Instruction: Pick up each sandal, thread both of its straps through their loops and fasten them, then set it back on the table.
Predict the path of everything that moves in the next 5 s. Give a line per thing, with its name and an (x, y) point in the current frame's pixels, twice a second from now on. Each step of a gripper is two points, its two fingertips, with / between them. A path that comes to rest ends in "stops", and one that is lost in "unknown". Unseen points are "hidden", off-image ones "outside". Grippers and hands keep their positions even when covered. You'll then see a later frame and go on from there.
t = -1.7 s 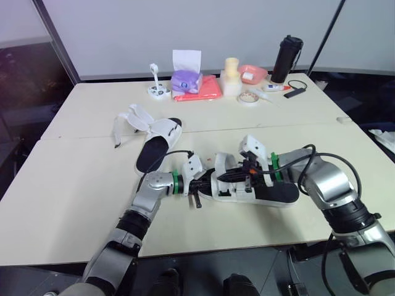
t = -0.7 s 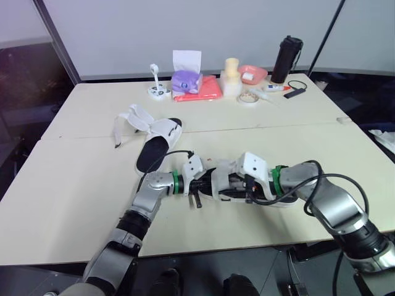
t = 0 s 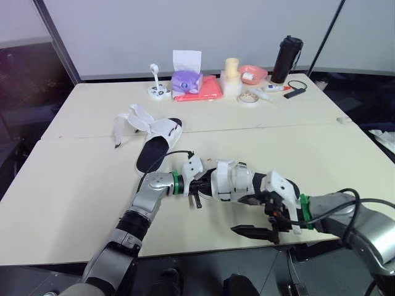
right gripper: (238, 200)/(231, 229) (232, 199)/(225, 225) (227, 197)/(219, 222) (224, 196)/(216, 219) (224, 194)/(214, 217) (223, 192)/(213, 214) (221, 195)/(209, 215) (216, 199)/(205, 219) (220, 211)/(213, 222) (228, 228)/(224, 235) (236, 245)/(236, 249)

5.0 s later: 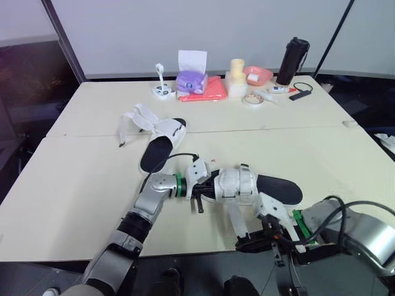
white sandal with black insole: (251, 187) (250, 188) (250, 188) (250, 188) (249, 188) (248, 187) (246, 186) (245, 186) (241, 186) (247, 169) (260, 147)
left gripper: (226, 187)/(226, 191) (226, 188)/(226, 191) (226, 188)/(226, 192) (226, 188)/(226, 192) (226, 188)/(226, 192) (225, 189)/(225, 192) (221, 188)/(221, 192) (216, 188)/(216, 191) (202, 178)/(202, 181) (197, 171)/(197, 173) (197, 166)/(197, 169)
right gripper: (236, 245)/(236, 249) (229, 220)/(229, 223) (223, 195)/(223, 198) (217, 170)/(217, 173) (223, 161)/(219, 168) (233, 152)/(223, 160) (259, 124)/(248, 151) (246, 155)/(245, 176) (224, 167)/(228, 181) (226, 152)/(228, 158) (246, 122)/(244, 128)

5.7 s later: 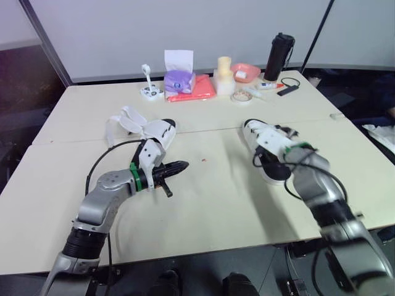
white sandal with black insole: (266, 150) (268, 150) (270, 150) (271, 151) (272, 151) (275, 152) (273, 152) (270, 151) (269, 151) stops
white sandal with black insole: (149, 143) (151, 143) (153, 143) (153, 143) (157, 142) (183, 142) (193, 189) (191, 194) stops
left gripper: (188, 163)/(189, 165) (154, 137)/(160, 145) (147, 120)/(153, 134) (157, 122)/(160, 133) (167, 124)/(168, 132) (191, 125)/(189, 133) (208, 183)/(204, 187) (205, 187)/(201, 192) (188, 180)/(188, 189) (172, 172)/(174, 187) (168, 165)/(176, 175)
right gripper: (264, 126)/(257, 137) (253, 163)/(235, 181) (241, 165)/(224, 183) (245, 165)/(227, 182) (249, 164)/(230, 181) (257, 160)/(238, 178) (269, 154)/(251, 171) (266, 157)/(249, 175) (251, 172)/(240, 183) (235, 186)/(232, 191) (222, 197)/(222, 200)

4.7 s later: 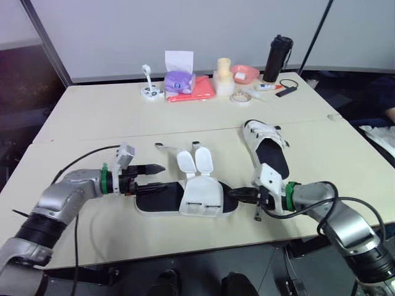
left gripper: (165, 169)/(169, 186) (170, 163)/(180, 167) (188, 145)/(198, 144) (196, 138)/(202, 138) (203, 130)/(206, 132) (196, 137)/(199, 146) (185, 147)/(188, 166) (174, 157)/(178, 185) (182, 191)/(188, 219) (193, 220)/(200, 244) (195, 204)/(201, 219)
right gripper: (229, 192)/(228, 194) (217, 200)/(217, 204) (213, 202)/(213, 206) (213, 202)/(213, 206) (213, 202)/(213, 205) (214, 201)/(214, 205) stops

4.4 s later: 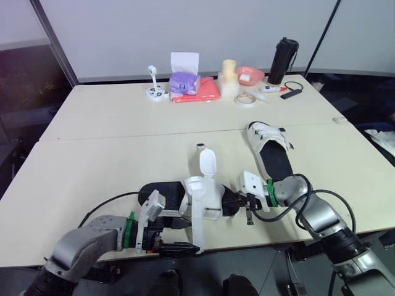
left gripper: (192, 223)/(200, 249) (195, 207)/(201, 224) (198, 191)/(202, 200) (201, 175)/(202, 176) (201, 179)/(203, 181) (202, 184)/(203, 185) (202, 187)/(204, 189) (204, 189)/(205, 190) (204, 195)/(204, 198) (199, 203)/(198, 215) (188, 208)/(188, 236)

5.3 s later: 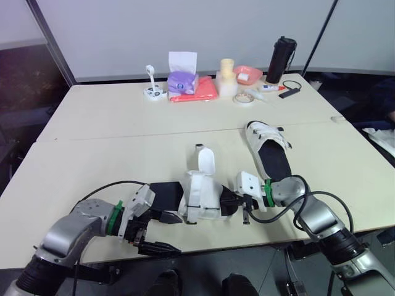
left gripper: (183, 221)/(181, 252) (192, 216)/(196, 246) (200, 228)/(200, 231) (193, 264)/(193, 268) (204, 225)/(203, 230) (204, 179)/(208, 183) (194, 161)/(204, 165) (196, 166)/(206, 174) (206, 176)/(213, 188) (217, 193)/(221, 202) (222, 186)/(223, 189)

